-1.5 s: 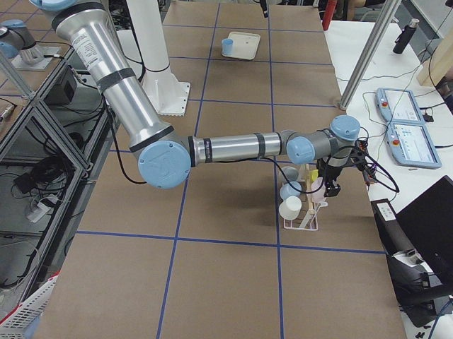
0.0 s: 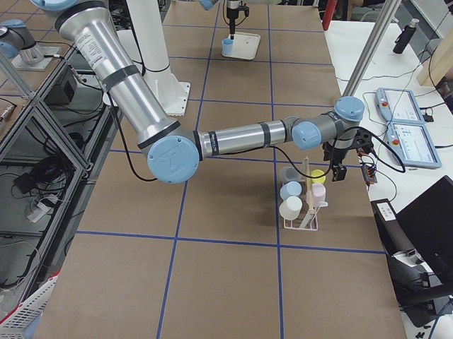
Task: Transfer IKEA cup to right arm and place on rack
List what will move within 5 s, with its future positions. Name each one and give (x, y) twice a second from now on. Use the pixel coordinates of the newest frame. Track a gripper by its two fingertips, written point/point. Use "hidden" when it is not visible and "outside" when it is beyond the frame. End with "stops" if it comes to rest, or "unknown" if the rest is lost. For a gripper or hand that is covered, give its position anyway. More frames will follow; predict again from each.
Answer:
light blue cup: (227, 47) (226, 47) (225, 47) (233, 45) (242, 43) (249, 39) (246, 33) (241, 29) (235, 27) (229, 28) (227, 28)
robot's left gripper: (230, 34)/(231, 40) (225, 38)/(225, 44) (224, 43)/(224, 43) (233, 38)/(233, 38) (245, 40)/(245, 40) (246, 40)/(246, 40) (241, 39)/(241, 38) (237, 34)/(237, 34) (229, 34)/(230, 33) (223, 35)/(223, 35) (220, 36)/(221, 36)
robot's right gripper: (326, 160)/(334, 179) (322, 151)/(329, 171) (304, 147)/(309, 167) (285, 134)/(285, 155) (271, 111)/(268, 131) (259, 77)/(257, 97) (248, 49)/(245, 69) (241, 37)/(238, 57) (235, 30)/(233, 50) (233, 28)/(231, 47) (230, 25)/(228, 45)

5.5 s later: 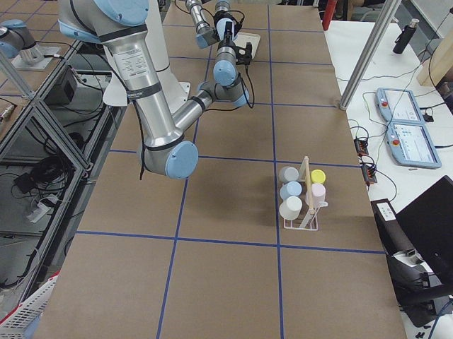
light blue cup: (226, 29) (238, 37) (251, 46) (263, 54) (283, 94) (304, 136) (325, 179) (328, 190) (328, 196) (326, 202) (324, 206)
robot's left gripper: (220, 37)/(220, 36) (219, 37)/(220, 36) (229, 40)/(238, 24) (245, 45)/(250, 31) (265, 35)/(268, 28) (280, 13)/(280, 13) outside/(277, 2) outside/(272, 0) stops
robot's right gripper: (229, 24)/(228, 44) (228, 26)/(227, 41) (234, 27)/(233, 41) (262, 50)/(262, 66) (291, 88)/(293, 104) (317, 127)/(322, 141) (330, 169)/(337, 185) (335, 181)/(342, 197) (333, 186)/(340, 201) (330, 191)/(337, 207) (326, 196)/(333, 211)

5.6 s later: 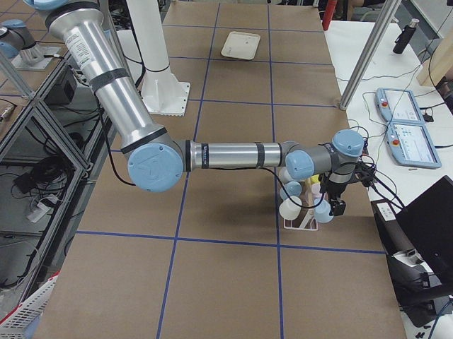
robot's left gripper: outside/(268, 3) outside outside outside/(254, 1) stops
robot's right gripper: (322, 193)/(332, 214) (325, 190)/(334, 212) (305, 194)/(311, 217) (280, 190)/(284, 213) (273, 188)/(276, 211) (275, 185)/(279, 207) (273, 184)/(277, 207) (272, 184)/(276, 207) (265, 187)/(268, 210) (262, 187)/(265, 210) (262, 179)/(266, 201)

